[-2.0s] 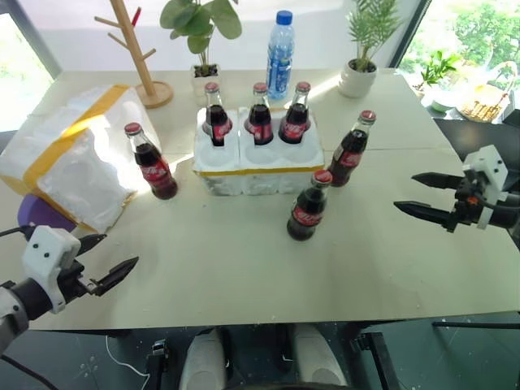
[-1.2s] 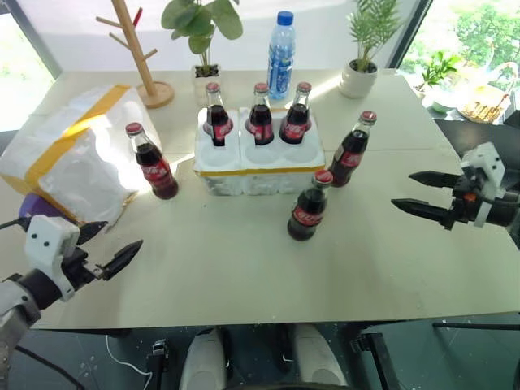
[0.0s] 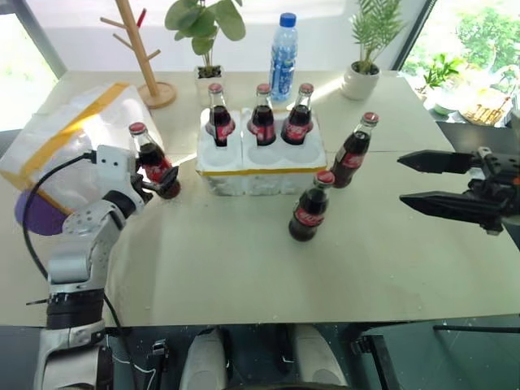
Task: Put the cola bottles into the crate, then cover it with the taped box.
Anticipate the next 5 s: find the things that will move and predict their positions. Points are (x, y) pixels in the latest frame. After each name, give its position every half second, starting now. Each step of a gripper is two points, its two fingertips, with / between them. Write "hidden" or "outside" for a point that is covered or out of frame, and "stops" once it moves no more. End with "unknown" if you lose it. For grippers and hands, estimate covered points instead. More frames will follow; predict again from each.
glass cola bottle: (152, 163) (158, 163) (167, 120) (214, 114) (216, 129) (219, 143) (218, 146) (216, 146) stops
glass cola bottle: (309, 208) (309, 208) (309, 208) (309, 208) (309, 208) (309, 208) (311, 201) (314, 188) (313, 141) (268, 123) (259, 144)
left gripper: (143, 160)/(179, 166) (151, 158)/(183, 161) (184, 124)/(203, 134) (228, 117)/(242, 125) (215, 111)/(231, 132) (202, 104)/(219, 139) (205, 150)/(218, 189) (209, 165)/(222, 203) (206, 172)/(221, 210) (204, 168)/(223, 203) (210, 165)/(228, 202)
right gripper: (396, 161)/(398, 197) (393, 163)/(392, 200) (392, 164)/(388, 198) (391, 168)/(382, 201) (385, 172)/(372, 203) (378, 175)/(362, 205) (355, 182)/(338, 208) (329, 178)/(312, 200) (298, 145)/(284, 162) (262, 126)/(249, 136) (263, 134)/(243, 154)

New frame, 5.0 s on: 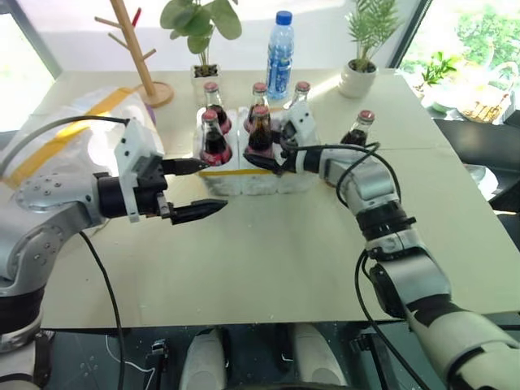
glass cola bottle: (350, 151) (350, 151) (350, 151) (343, 142) (325, 120) (305, 125) (300, 143) stops
left gripper: (210, 165)/(228, 202) (235, 165)/(250, 203) (244, 162)/(258, 201) (243, 159)/(258, 197) (233, 154)/(252, 191) (227, 149)/(248, 185) (210, 150)/(232, 186) (127, 167)/(157, 204) (18, 197)/(55, 233) outside (47, 203)/(64, 223)
right gripper: (263, 134)/(243, 154) (344, 155)/(318, 176) (358, 152)/(330, 162) (345, 138)/(320, 147) (321, 118)/(300, 129) (303, 123)/(284, 136) (311, 130)/(286, 151) (357, 118)/(338, 145) (353, 119)/(333, 141) (356, 133)/(335, 154) (356, 129)/(335, 151)

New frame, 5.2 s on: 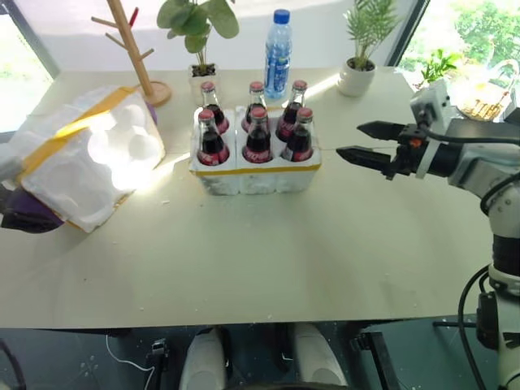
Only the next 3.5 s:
white foam box with yellow tape: (84, 155) (88, 132) (134, 67) (227, 41) (256, 79) (260, 96) (259, 110) (259, 116)
left gripper: (47, 203)/(64, 223) (49, 181)/(57, 189) (72, 101)/(80, 110) (134, 46)/(139, 54) (165, 70)/(169, 78) (157, 91)/(168, 109) (137, 118)/(160, 153) (110, 130)/(146, 163)
right gripper: (356, 128)/(335, 150) (364, 129)/(342, 153) (386, 133)/(362, 155) (399, 138)/(373, 159) (390, 138)/(365, 160) (382, 141)/(358, 161) (377, 145)/(354, 165) (375, 143)/(353, 164)

